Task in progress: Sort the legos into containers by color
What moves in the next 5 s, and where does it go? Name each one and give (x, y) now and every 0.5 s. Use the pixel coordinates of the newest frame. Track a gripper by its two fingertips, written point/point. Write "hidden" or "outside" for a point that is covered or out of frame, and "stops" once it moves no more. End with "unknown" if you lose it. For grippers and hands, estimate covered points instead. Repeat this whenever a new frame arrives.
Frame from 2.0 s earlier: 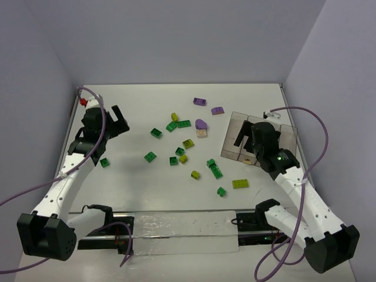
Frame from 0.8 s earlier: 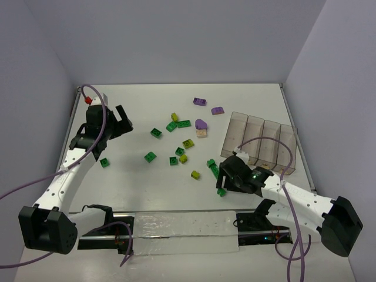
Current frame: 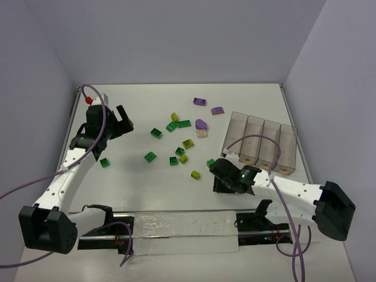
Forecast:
long lime brick: hidden hidden (240, 184) (240, 184) (240, 184) (240, 184) (240, 184) (238, 182) (233, 165) (243, 146) (254, 130)
robot's right gripper: (214, 187)/(222, 188) (230, 136)/(238, 139) (234, 122)/(241, 124) (231, 117)/(243, 121) (234, 152)/(247, 158) (234, 175)/(249, 187) (235, 179)/(246, 189) (234, 178)/(243, 185) (229, 163)/(235, 167) (254, 127)/(260, 131) (252, 125)/(263, 131)

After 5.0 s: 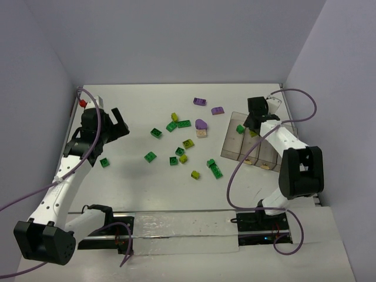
long lime brick: (254, 130) hidden (248, 135) (248, 135) (248, 135) hidden (248, 135) (248, 135) (248, 135) (248, 135) hidden
small lime brick: (195, 175) (195, 175) (195, 175) hidden hidden hidden hidden (251, 157) hidden hidden hidden
robot's right gripper: (252, 125)/(263, 131) (226, 122)/(239, 125) (192, 169)/(204, 164) (192, 178)/(199, 174) (196, 163)/(200, 162) (250, 131)/(254, 133) (252, 133)/(260, 137) (232, 122)/(243, 126) (177, 158)/(191, 152) (178, 162)/(188, 156) (182, 158)/(187, 155)

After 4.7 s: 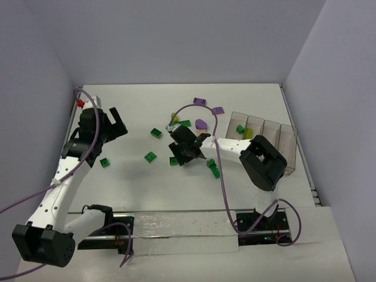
medium lime brick: hidden (188, 143) (188, 143) (188, 143) (188, 143) (188, 143) (185, 142) (184, 139) hidden (254, 137) (256, 136)
robot's right gripper: (179, 162)/(187, 157) (188, 148)/(195, 145) (250, 128)/(256, 131) (246, 130)/(260, 136) (188, 135)/(202, 134) (181, 141)/(195, 146) (176, 138)/(189, 143) (180, 140)/(186, 142) (226, 114)/(232, 117) (257, 130)/(262, 134) (237, 125)/(251, 131)

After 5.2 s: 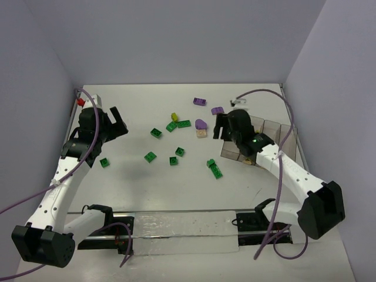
long green brick: (216, 171) (216, 171) (216, 171) (216, 170) (235, 130) (233, 133) (233, 135) (233, 136) (233, 136) hidden (233, 137)
robot's right gripper: (215, 130)/(230, 131) (208, 167)/(222, 164) (207, 171)/(219, 170) (212, 166)/(219, 166) (233, 129)/(239, 131) (232, 120)/(244, 123) (206, 149)/(221, 149) (204, 165)/(219, 163) (206, 163)/(212, 162) (216, 138)/(223, 138) (229, 130)/(239, 132)

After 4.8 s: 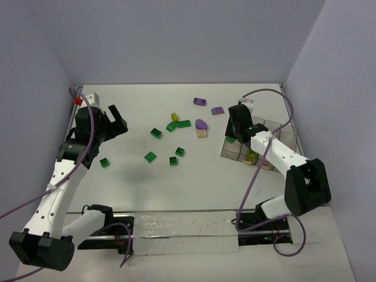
square green brick: (180, 152) (180, 152) (180, 152) (180, 152) (179, 152) (179, 152) (180, 150) hidden hidden (232, 149) hidden
robot's right gripper: (230, 131)/(237, 132) (227, 127)/(241, 129) (190, 138)/(205, 136) (171, 148)/(186, 147) (173, 148)/(186, 149) (175, 149)/(186, 150) (176, 150)/(183, 151) (195, 124)/(202, 125) (233, 132)/(239, 134) (220, 133)/(234, 137) (160, 159)/(176, 154)

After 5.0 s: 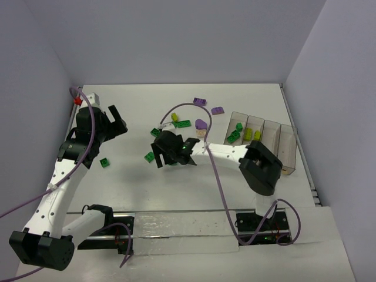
square green brick: (173, 161) hidden hidden hidden (240, 136) hidden hidden hidden hidden hidden hidden
square green brick: (105, 163) (105, 163) (105, 163) (105, 163) (105, 163) (105, 163) (105, 163) (112, 157) (143, 149) (185, 148) (191, 151)
robot's left gripper: (105, 130)/(124, 123) (105, 130)/(124, 122) (105, 130)/(124, 123) (105, 131)/(125, 123) (102, 137)/(121, 128) (87, 152)/(101, 137) (96, 162)/(109, 150) (103, 162)/(108, 158) (149, 138)/(155, 137) (185, 149)/(191, 149) (180, 144)/(199, 144)
robot's right gripper: (160, 161)/(176, 155) (167, 163)/(175, 161) (192, 140)/(198, 140) (239, 132)/(245, 134) (233, 130)/(245, 134) (226, 124)/(239, 128) (219, 128)/(233, 131) (220, 127)/(234, 131) (222, 124)/(237, 128) (229, 127)/(244, 131) (229, 130)/(245, 134)

